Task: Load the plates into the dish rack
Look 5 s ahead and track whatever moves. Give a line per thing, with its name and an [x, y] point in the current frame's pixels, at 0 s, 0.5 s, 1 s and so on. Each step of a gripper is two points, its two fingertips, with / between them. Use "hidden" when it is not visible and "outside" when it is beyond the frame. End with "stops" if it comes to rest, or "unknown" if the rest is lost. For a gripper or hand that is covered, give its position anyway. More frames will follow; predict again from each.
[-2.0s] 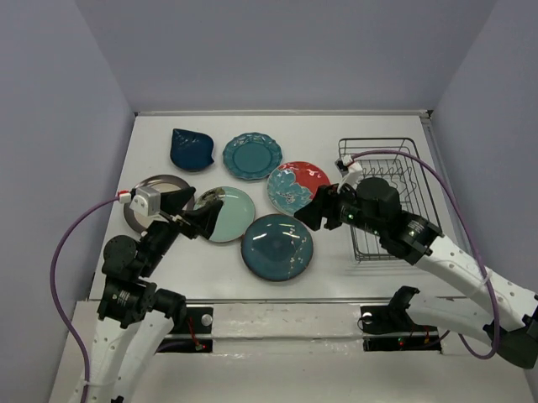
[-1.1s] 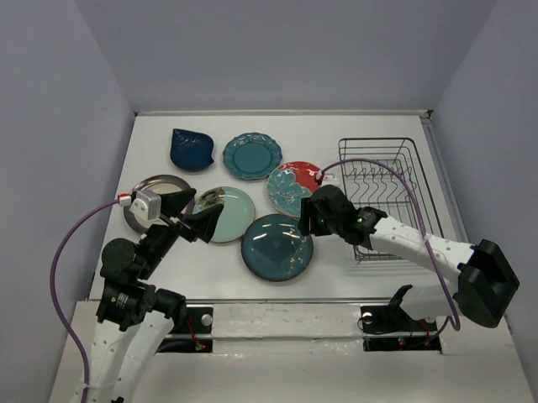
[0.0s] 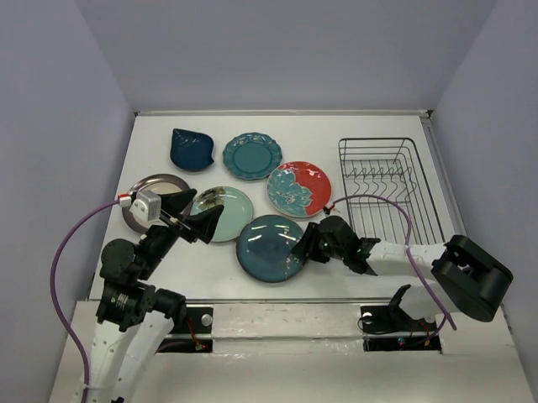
dark teal round plate: [272, 249] [268, 249] [286, 244] [301, 192] [387, 128] [426, 140] [421, 143] [414, 154] [410, 165] [411, 169] [411, 169]
robot's left gripper: [197, 189]/[222, 203] [197, 189]/[222, 203] [197, 189]/[222, 203] [197, 189]/[222, 203] [198, 191]/[223, 206] [198, 200]/[221, 222] [195, 207]/[218, 230] [194, 207]/[217, 229] [193, 206]/[216, 228] [191, 203]/[215, 221] [188, 198]/[215, 207]
robot's right gripper: [292, 251]/[301, 253] [295, 251]/[295, 252] [314, 248]/[315, 249] [321, 185]/[322, 185] [413, 133]/[414, 133] [450, 146]/[451, 147] [446, 143]/[447, 143] [437, 149]/[438, 149] [429, 165]/[430, 165] [426, 147]/[456, 153] [321, 152]/[342, 156]

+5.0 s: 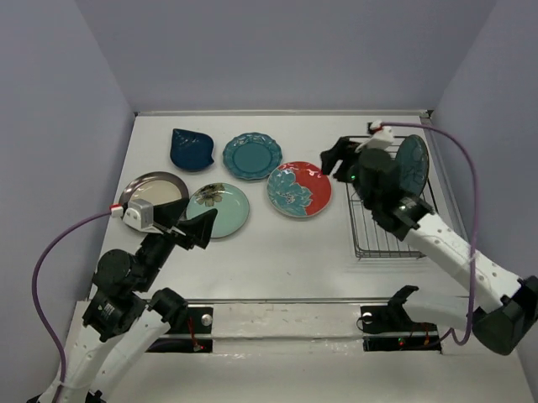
mint green flower plate: [218, 211] [218, 211] [218, 211] [230, 212] [309, 146] hidden hidden hidden [403, 172] stops
robot's left gripper: [188, 198]/[215, 207] [180, 195]/[209, 198] [183, 194]/[212, 197] [184, 194]/[212, 197] [186, 194]/[214, 200] [186, 196]/[213, 204] [185, 197]/[213, 206] [185, 199]/[211, 210] [183, 200]/[210, 210] [183, 198]/[210, 202] [189, 202]/[216, 197]
robot's right gripper: [321, 153]/[341, 156] [244, 214]/[259, 219] [236, 215]/[241, 219] [252, 217]/[253, 217] [336, 152]/[336, 153] [434, 136]/[435, 136] [428, 138]/[429, 138] [425, 156]/[426, 156] [417, 168]/[417, 168] [401, 156]/[430, 161] [315, 172]/[341, 171]

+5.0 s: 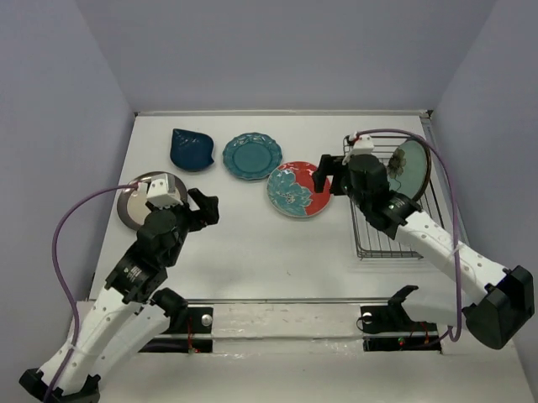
cream plate with metallic rim: [153, 201] [153, 201] [153, 201] [156, 203] [162, 205] [194, 169] [240, 170] [254, 176] [301, 172] [379, 142] hidden
robot's left gripper: [189, 202]/[216, 197] [140, 230]/[154, 205] [151, 242]/[153, 217] [153, 224]/[153, 223] [153, 226]/[154, 226] [175, 189]/[175, 189] [212, 183]/[213, 183] [225, 187]/[225, 186] [218, 184]/[234, 186] [227, 192]/[247, 201] [230, 198]/[251, 208]
robot's right gripper: [314, 172]/[341, 171] [290, 199]/[312, 193] [287, 204]/[305, 195] [286, 206]/[303, 198] [281, 207]/[298, 200] [265, 197]/[283, 193] [271, 179]/[289, 177] [280, 180]/[281, 180] [323, 176]/[324, 176] [404, 152]/[405, 153] [421, 152]/[423, 152]

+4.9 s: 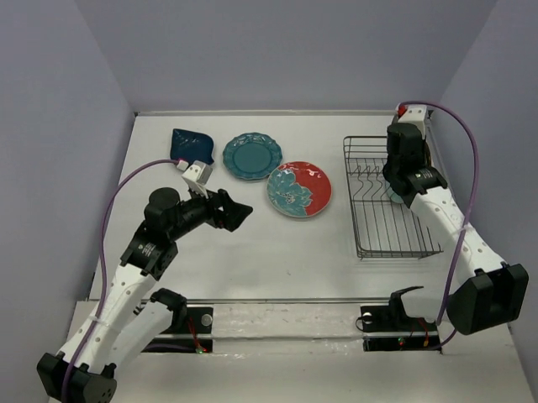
cream plate with metallic rim: hidden [395, 154] [393, 163] stops
red and teal floral plate: [299, 190] [299, 190] [299, 190] [299, 190] [299, 190] [299, 190] [302, 187] [288, 207] [287, 202] [286, 197] [296, 187]
robot's left gripper: [230, 198]/[251, 207] [229, 198]/[250, 207] [235, 201]/[256, 208] [240, 216]/[260, 211] [250, 202]/[266, 193] [266, 195]/[277, 188] [276, 187]/[276, 187] [260, 204]/[260, 204] [251, 189]/[251, 189] [254, 195]/[254, 195] [251, 190]/[262, 186]
robot's right gripper: [419, 152]/[421, 152] [414, 158]/[416, 158] [401, 168]/[411, 170] [395, 151]/[424, 162] [383, 151]/[412, 160] [362, 159]/[388, 164] [354, 160]/[378, 164] [326, 176]/[346, 176] [310, 190]/[331, 190] [304, 198]/[308, 198] [315, 189]/[315, 189]

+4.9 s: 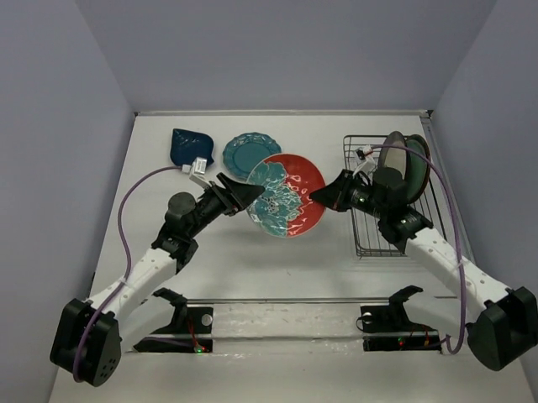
red and teal floral plate: [287, 195] [337, 156] [376, 154] hidden [384, 165] [384, 168] stops
robot's left gripper: [251, 190]/[262, 186] [235, 190]/[252, 189] [227, 198]/[246, 199] [231, 208]/[249, 208] [231, 207]/[249, 208] [230, 208]/[249, 203] [225, 196]/[244, 186] [222, 180]/[236, 167] [232, 178]/[244, 166] [239, 173]/[244, 166] [244, 161]/[244, 161]
robot's right gripper: [312, 192]/[312, 192] [359, 157]/[360, 157] [392, 147]/[393, 147] [409, 142]/[411, 142] [401, 159]/[402, 158] [398, 168]/[400, 168] [382, 152]/[409, 159] [376, 144]/[403, 149] [363, 154]/[387, 155] [357, 155]/[378, 155] [348, 160]/[367, 159]

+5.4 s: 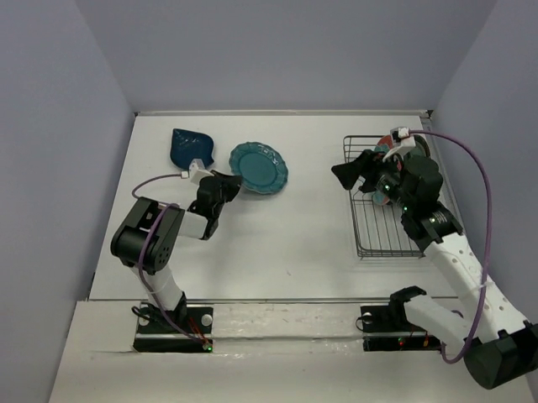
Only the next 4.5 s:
teal scalloped plate: [258, 168] [263, 168] [271, 168] [298, 166] [336, 156] [367, 155] [380, 163] [379, 166] stops
robot's left gripper: [240, 176]/[240, 175] [237, 178]/[237, 178] [241, 175]/[242, 175] [244, 179]/[244, 179] [214, 167]/[232, 166] [190, 174]/[215, 175] [189, 176]/[214, 177] [189, 176]/[214, 177] [197, 178]/[222, 177] [204, 183]/[225, 173]
robot's right gripper: [331, 167]/[351, 165] [304, 178]/[324, 178] [292, 182]/[309, 182] [293, 181]/[294, 181] [322, 168]/[325, 168] [384, 161]/[388, 162] [397, 165]/[402, 165] [387, 171]/[391, 171] [380, 175]/[387, 176] [370, 157]/[398, 163]

